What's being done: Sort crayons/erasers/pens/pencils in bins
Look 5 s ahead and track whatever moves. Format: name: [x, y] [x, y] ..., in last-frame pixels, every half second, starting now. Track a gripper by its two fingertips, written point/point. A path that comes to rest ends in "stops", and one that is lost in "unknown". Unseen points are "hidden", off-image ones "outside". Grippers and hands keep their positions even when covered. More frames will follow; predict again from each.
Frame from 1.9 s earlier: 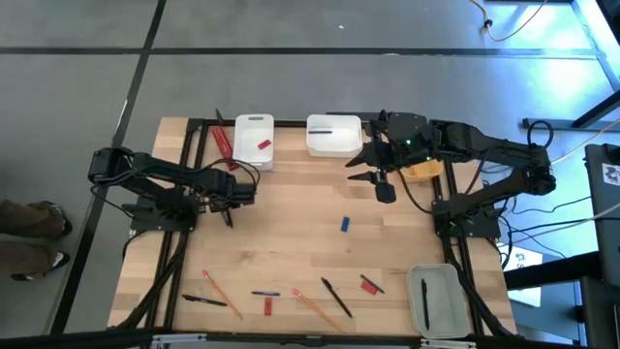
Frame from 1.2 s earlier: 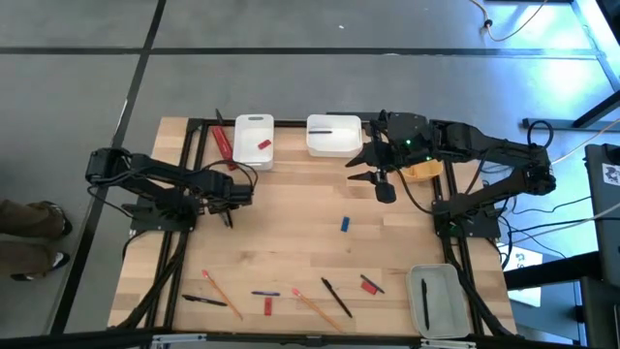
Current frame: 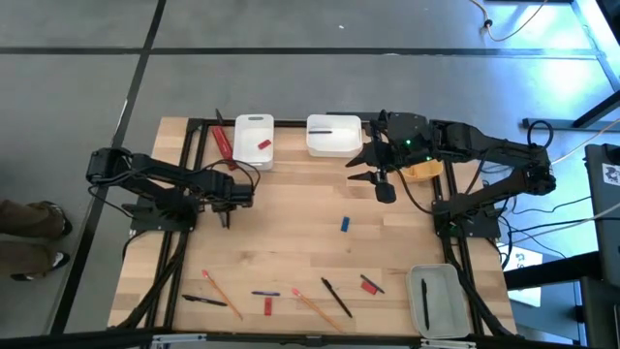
black pen: [228, 208] [238, 206] [248, 204] [276, 194] [291, 183] [295, 179] stops
robot's left gripper: [227, 207]/[228, 207] [228, 207]/[228, 207] [247, 202]/[248, 203] [281, 193]/[281, 193] [296, 182]/[296, 183] [302, 175]/[302, 175] stops
robot's right gripper: [348, 178]/[346, 167] [348, 178]/[346, 167] [349, 179]/[347, 167] [348, 178]/[347, 167] [343, 181]/[342, 170] [322, 174]/[323, 164] [313, 172]/[314, 162] [305, 177]/[305, 167] stops

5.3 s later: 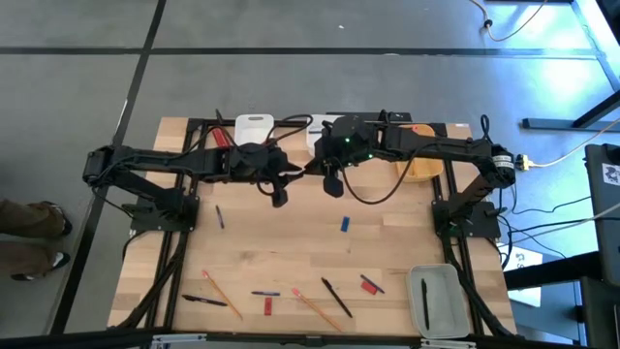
black pen: [298, 176] [298, 175] [308, 168] [329, 160] [374, 168] [418, 214] [436, 260] [440, 288] [435, 295] [439, 298] [434, 294]
robot's left gripper: [302, 169]/[303, 175] [301, 168]/[303, 174] [301, 170]/[303, 176] [302, 173]/[303, 179] [302, 173]/[303, 179] [305, 167]/[306, 173] [311, 177]/[310, 184] stops
robot's right gripper: [305, 172]/[305, 169] [306, 173]/[306, 169] [308, 170]/[309, 167] [324, 155]/[325, 152] [372, 169]/[374, 165] [416, 214]/[418, 212] [444, 261]/[448, 259] [436, 280]/[439, 278] [431, 287]/[435, 285] stops

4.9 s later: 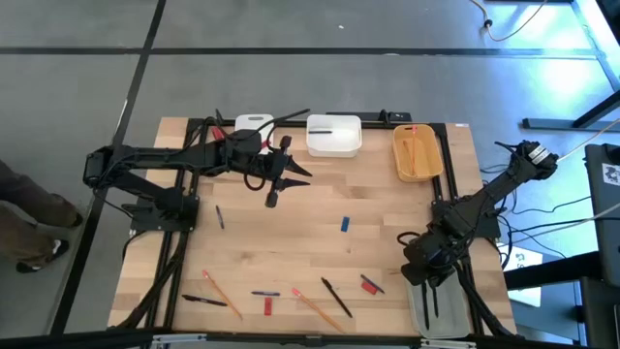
robot's left gripper: [311, 177]/[310, 184] [311, 177]/[310, 184] [311, 177]/[310, 184] [311, 177]/[310, 184] [311, 176]/[310, 183] [303, 164]/[302, 170] [279, 167]/[280, 172] [251, 174]/[255, 176] [230, 181]/[235, 181] [221, 195]/[226, 195] [222, 200]/[228, 199]
robot's right gripper: [432, 288]/[436, 286] [432, 293]/[437, 291] [433, 292]/[437, 291] [432, 293]/[438, 291] [428, 297]/[434, 295] [396, 286]/[401, 285] [375, 233]/[378, 230] [367, 198]/[370, 192] [354, 190]/[355, 183] [351, 181]/[350, 174] [350, 176]/[350, 169]

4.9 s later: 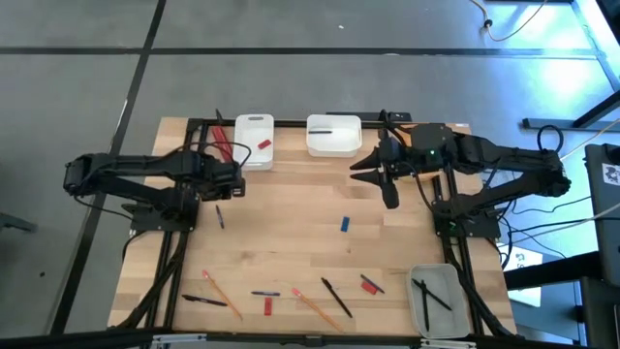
dark crayon: [220, 217] [220, 217] [220, 217] [220, 217] [220, 217] [220, 217] [220, 217] [220, 217] [221, 217] [232, 214] [259, 198]
robot's left gripper: [221, 198]/[227, 197] [224, 211]/[229, 211] [221, 216]/[227, 215] [217, 220]/[223, 219] [215, 223]/[220, 222] [218, 221]/[223, 220] [219, 222]/[224, 220] [219, 222]/[224, 221] [221, 221]/[222, 221] [235, 219]/[235, 219] [260, 202]/[260, 202]

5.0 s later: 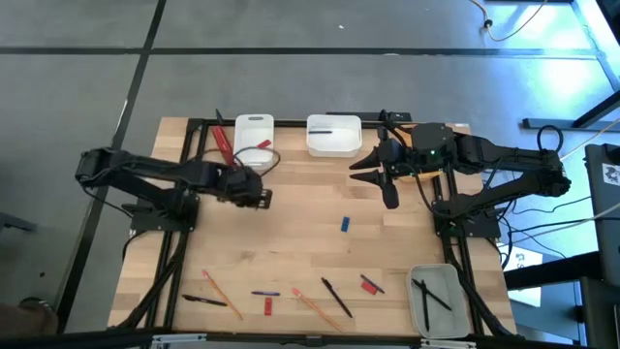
dark crayon: [259, 198] [276, 158] [295, 138] [309, 133] [323, 129] [322, 129] [320, 131] [319, 134] [320, 135] [321, 145] [322, 146]
robot's left gripper: [260, 202]/[260, 202] [274, 166]/[274, 166] [293, 146]/[293, 146] [317, 131]/[317, 131] [321, 133]/[321, 133] [317, 134]/[317, 134] [315, 133]/[315, 133] [312, 139]/[312, 139] [315, 137]/[315, 140] [314, 135]/[315, 138] [314, 130]/[315, 133]
robot's right gripper: [350, 176]/[350, 168] [349, 168]/[350, 160] [350, 152]/[352, 145] [355, 140]/[358, 135] stops

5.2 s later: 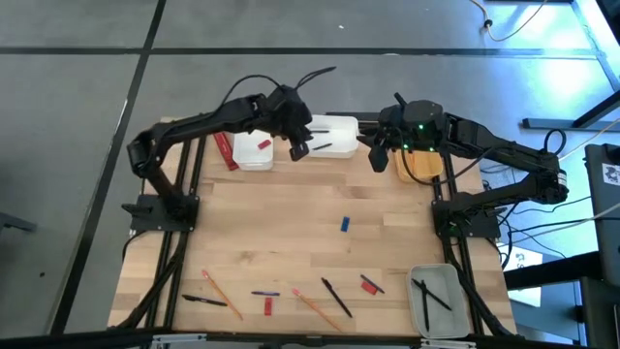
robot's left gripper: [311, 135]/[312, 139] [294, 152]/[295, 156] [278, 159]/[280, 163] [270, 163]/[272, 168] [270, 170]/[271, 175] [257, 210]/[259, 215] [259, 251]/[260, 255] [257, 264]/[256, 269] [256, 265]/[256, 270] [254, 258]/[254, 268] [255, 266]/[254, 276]
robot's right gripper: [357, 137]/[360, 132] [358, 165]/[360, 158] [359, 189]/[360, 182] [366, 227]/[367, 221] [362, 254]/[364, 248] [363, 255]/[364, 248] [370, 252]/[369, 245] [357, 240]/[357, 233] [345, 233]/[345, 227] [342, 234]/[343, 227] [331, 225]/[331, 218]

